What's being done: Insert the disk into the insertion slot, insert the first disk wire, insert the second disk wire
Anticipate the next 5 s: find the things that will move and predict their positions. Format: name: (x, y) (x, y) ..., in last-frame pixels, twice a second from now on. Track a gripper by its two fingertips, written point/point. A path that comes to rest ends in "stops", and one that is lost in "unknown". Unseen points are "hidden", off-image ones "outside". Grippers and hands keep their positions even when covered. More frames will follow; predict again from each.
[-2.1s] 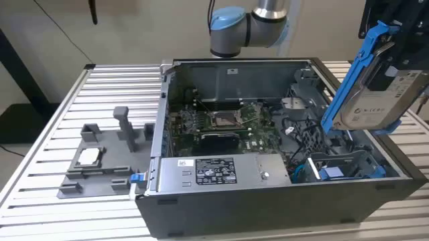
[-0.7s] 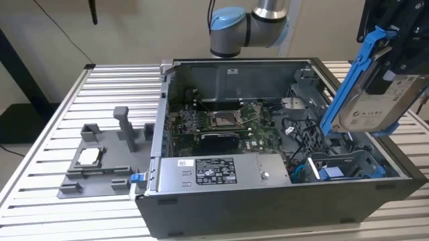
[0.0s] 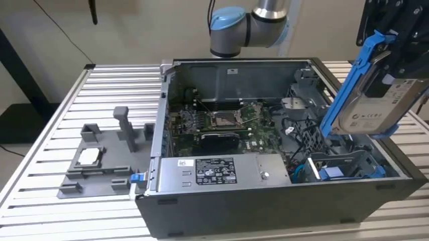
hard disk in blue caddy: (380, 90) (380, 92) (379, 93) (378, 95) (377, 97) (377, 99) (376, 101) (376, 102) stops
gripper: (361, 86)/(371, 96) (361, 87)/(371, 97) (360, 89)/(370, 99) (359, 91)/(369, 101) (358, 93)/(367, 104) (357, 95)/(367, 106) (357, 97)/(367, 107) stops

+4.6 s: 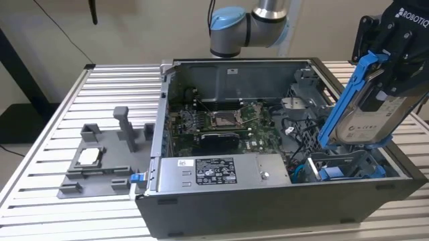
hard disk in blue caddy: (375, 103) (375, 104) (374, 106) (372, 110) (370, 114) (368, 119) (366, 122) (365, 125) (364, 128) (362, 130) (361, 133)
gripper: (357, 99)/(366, 109) (357, 99)/(366, 109) (355, 102)/(364, 113) (353, 107)/(362, 117) (353, 110)/(362, 120) (351, 114)/(359, 125) (349, 118)/(357, 128) (347, 120)/(356, 131) (347, 122)/(355, 133) (346, 124)/(355, 135) (345, 127)/(354, 138)

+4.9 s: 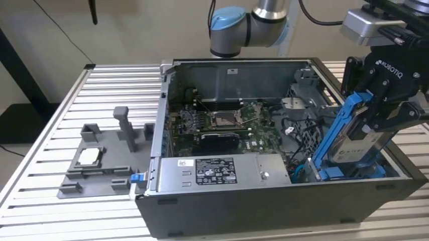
hard disk in blue caddy: (361, 133) (360, 136) (358, 139) (357, 142) (355, 145) (354, 147) stops
gripper: (346, 126)/(354, 137) (343, 130)/(352, 141) (341, 134)/(349, 145) (339, 138)/(347, 148) (337, 140)/(345, 150) (336, 141)/(344, 152) (336, 141)/(344, 152) (336, 140)/(345, 153) (334, 138)/(347, 155) stops

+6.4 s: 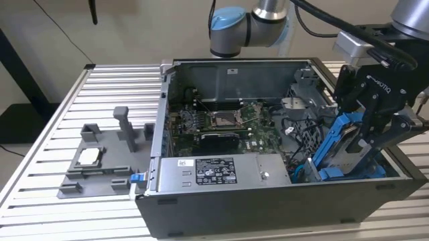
hard disk in blue caddy: (354, 148) (350, 154) (344, 163) (337, 174) (334, 178) stops
gripper: (335, 129)/(351, 150) (333, 123)/(346, 144) (332, 121)/(345, 143) (336, 116)/(349, 137) (338, 113)/(352, 134) (343, 111)/(358, 132) (347, 111)/(361, 132) (347, 112)/(362, 132) (350, 112)/(365, 133) (350, 115)/(364, 135) (349, 116)/(363, 136)

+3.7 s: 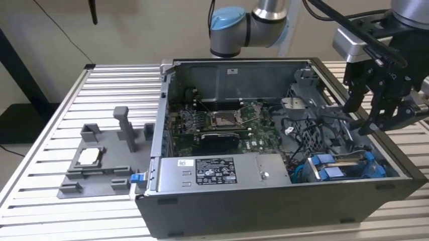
gripper: (348, 112)/(363, 132) (351, 113)/(366, 133) (349, 115)/(364, 136) (349, 116)/(363, 136) (349, 117)/(362, 135) (352, 122)/(359, 131) (353, 124)/(356, 128) (353, 124)/(356, 128) (353, 124)/(356, 128) (352, 125)/(355, 129) (349, 126)/(352, 131)

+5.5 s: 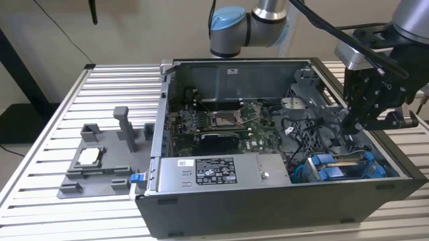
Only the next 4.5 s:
gripper: (346, 128)/(349, 132) (343, 129)/(346, 134) (340, 130)/(343, 135) (337, 131)/(340, 136) (335, 133)/(338, 137) (337, 135)/(339, 139) (340, 137)/(343, 141) (341, 141)/(344, 145) stops

